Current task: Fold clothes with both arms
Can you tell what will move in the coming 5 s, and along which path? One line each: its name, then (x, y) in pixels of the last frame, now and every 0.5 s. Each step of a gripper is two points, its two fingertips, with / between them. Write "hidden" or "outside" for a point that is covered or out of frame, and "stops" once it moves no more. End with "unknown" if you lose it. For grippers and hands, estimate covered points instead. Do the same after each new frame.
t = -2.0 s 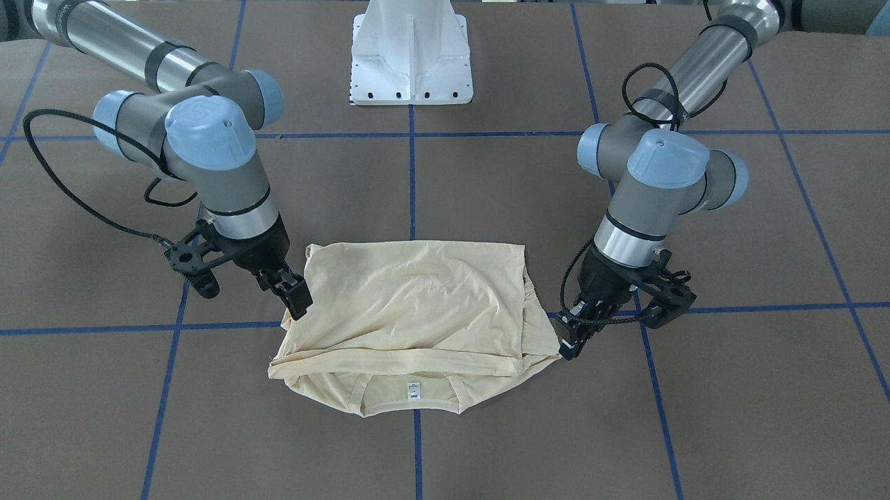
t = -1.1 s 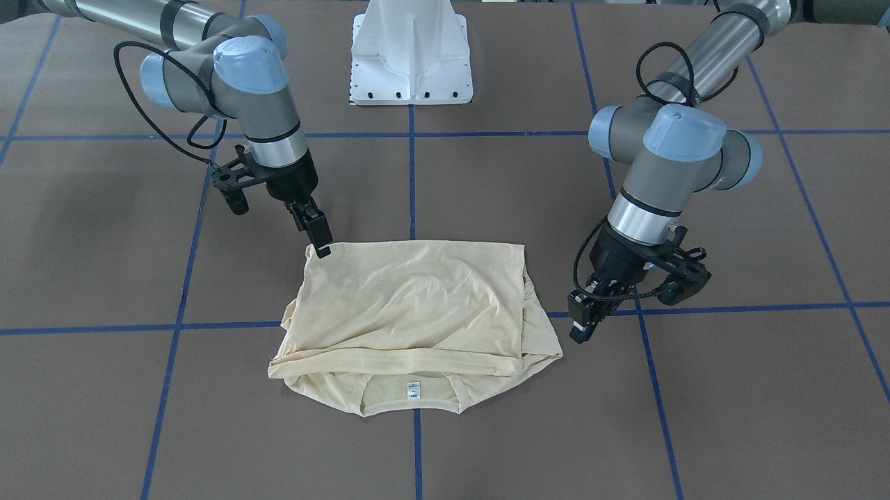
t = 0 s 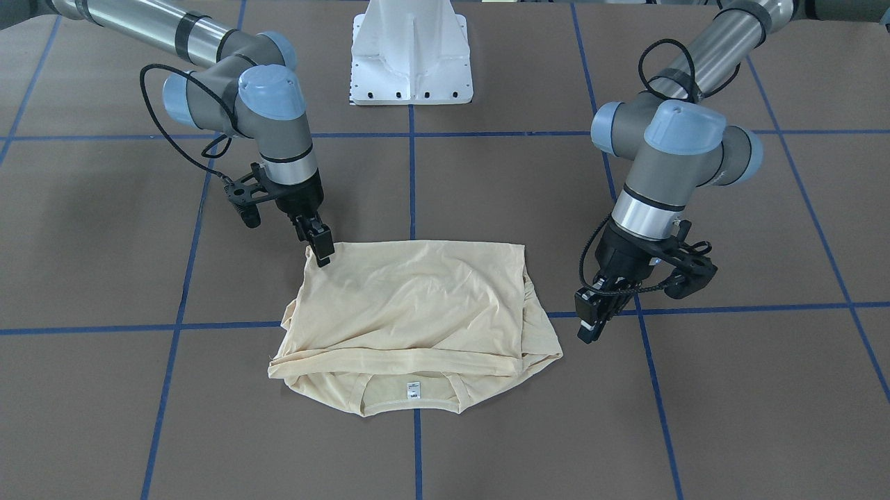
cream T-shirt: (414, 322) (414, 322) (413, 318) (404, 285) (393, 242) (382, 200) stops
robot's left gripper: (589, 339)/(584, 341) (591, 338)/(586, 340) (586, 333)/(581, 336) (564, 307)/(559, 308) (548, 284)/(542, 286) (542, 266)/(536, 268) (516, 220)/(508, 223) (497, 202)/(489, 204) (505, 206)/(495, 210) stops
robot's right gripper: (324, 264)/(306, 241) (323, 262)/(314, 251) (322, 241)/(321, 241) (330, 156)/(330, 155) (351, 84)/(351, 84) (353, 99)/(332, 79) (310, 159)/(280, 129) (270, 197)/(237, 164) (265, 203)/(232, 170) (265, 209)/(231, 175) (269, 216)/(236, 183)

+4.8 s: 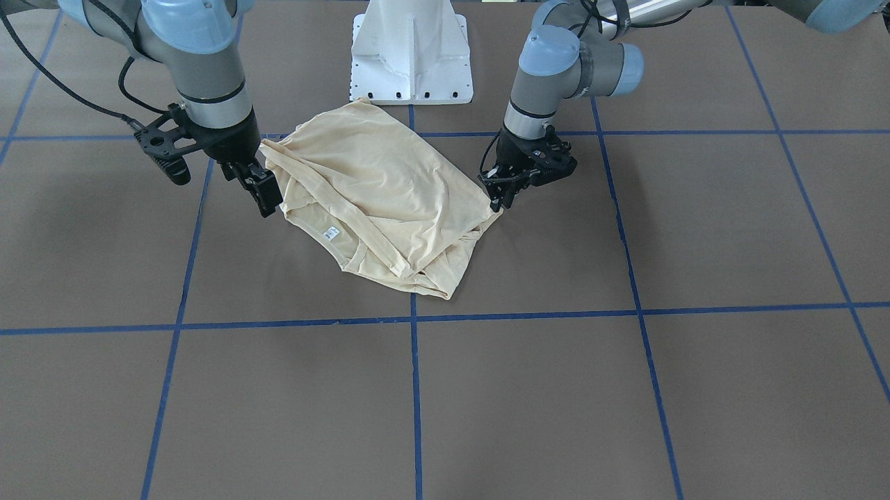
cream T-shirt: (381, 197) (381, 197) (381, 197) (381, 197) (387, 205) (404, 229) (427, 269) (440, 292) stops
robot's left gripper: (505, 208)/(494, 212) (503, 207)/(492, 210) (502, 207)/(493, 210) (497, 208)/(496, 208) (496, 215)/(496, 215) (505, 265)/(505, 266) (501, 363)/(500, 363) (533, 399)/(516, 401) (564, 355)/(535, 356) (594, 307)/(567, 307) (599, 300)/(572, 299)
robot's right gripper: (268, 213)/(235, 180) (268, 218)/(235, 185) (268, 219)/(235, 186) (267, 220)/(234, 186) (265, 221)/(232, 187) (259, 222)/(227, 187) (254, 224)/(222, 189) (266, 241)/(234, 208) (293, 256)/(259, 227) (347, 235)/(313, 211) (389, 203)/(366, 179)

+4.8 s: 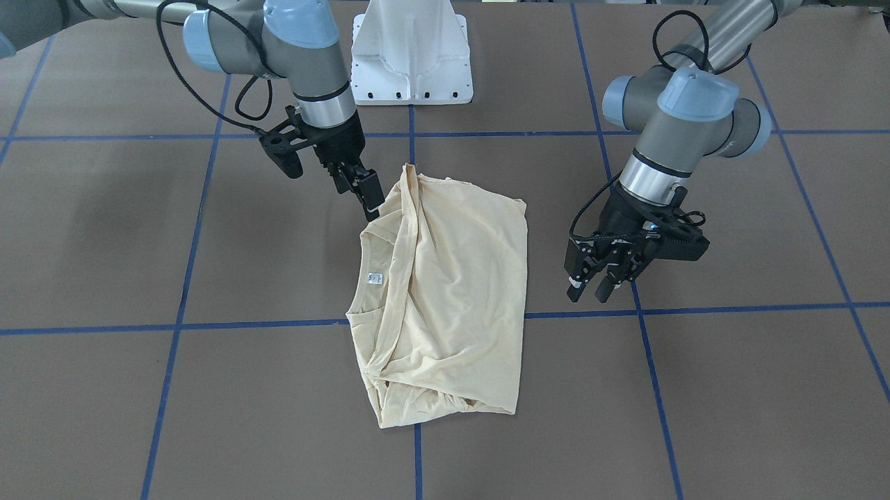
cream T-shirt: (442, 294) (442, 294) (442, 294) (442, 294) (438, 290) (435, 287) (432, 283) (430, 281) stops
robot's left gripper: (598, 300)/(572, 300) (598, 299)/(572, 298) (596, 294)/(569, 294) (593, 287)/(566, 287) (592, 286)/(564, 286) (591, 286)/(564, 286) (563, 256)/(538, 258) (505, 181)/(479, 185) (493, 157)/(464, 165) (494, 167)/(472, 178) (493, 175)/(475, 185)
robot's right gripper: (372, 219)/(345, 194) (400, 191)/(379, 167) (407, 193)/(389, 171) (409, 197)/(393, 178) (408, 193)/(399, 183) (404, 183)/(403, 182) (377, 170)/(376, 169) (364, 169)/(364, 168) stops

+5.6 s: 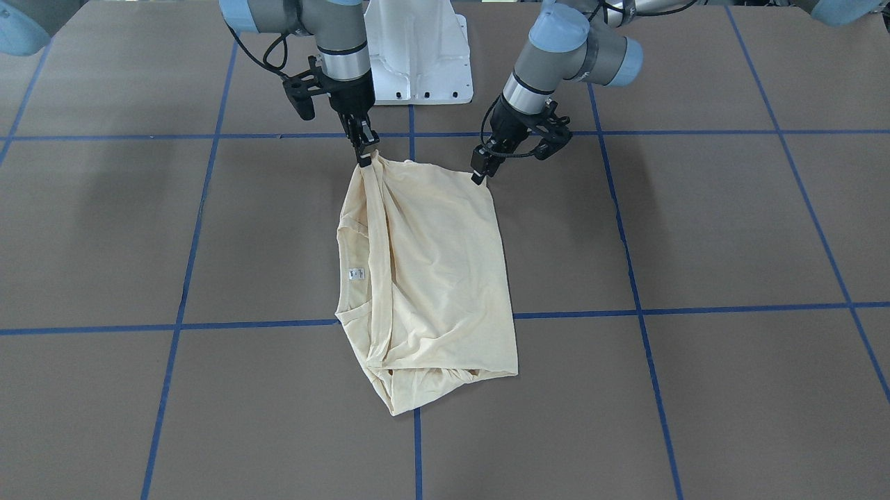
cream T-shirt: (426, 278) (426, 278) (426, 278) (422, 268) (418, 255) (415, 245) (415, 237) (417, 257) (421, 270) (425, 277) (428, 283)
robot's left gripper: (488, 177)/(475, 184) (486, 177)/(475, 184) (481, 181)/(480, 181) (480, 176)/(480, 177) (476, 159)/(476, 159) (469, 125)/(469, 125) (480, 139)/(479, 139) (497, 196)/(497, 196) (503, 245)/(503, 245) (512, 310)/(512, 311) (552, 353)/(526, 366)
robot's right gripper: (365, 166)/(364, 165) (365, 166)/(364, 165) (364, 167)/(364, 166) (364, 167)/(363, 166) (354, 153)/(354, 152) (356, 121)/(355, 120) (336, 145)/(335, 144) (338, 200)/(338, 199) (350, 253)/(349, 252) (350, 309)/(345, 303) (353, 376)/(328, 343)

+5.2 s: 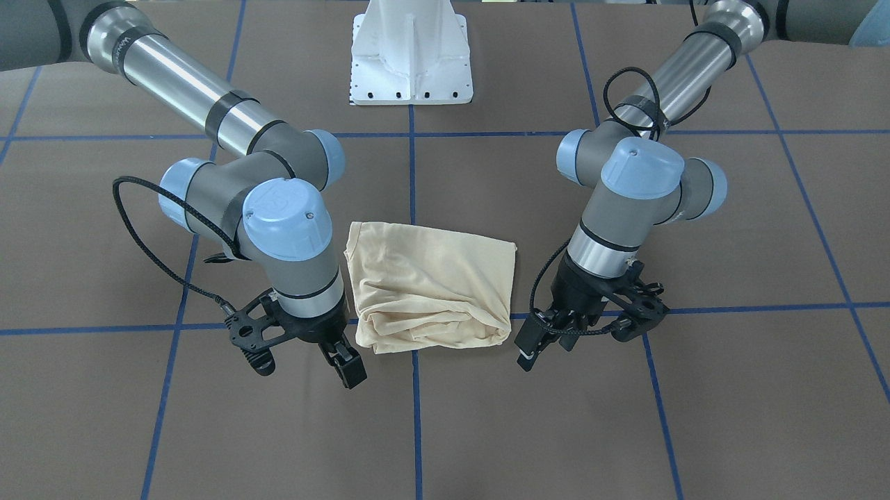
robot's left gripper: (563, 349)/(525, 366) (610, 304)/(561, 302) (729, 263)/(671, 247) (889, 234)/(821, 212) outside/(887, 187) outside outside outside outside outside outside
robot's right gripper: (349, 381)/(318, 340) (208, 372)/(169, 339) (21, 340)/outside outside outside outside outside outside outside outside outside

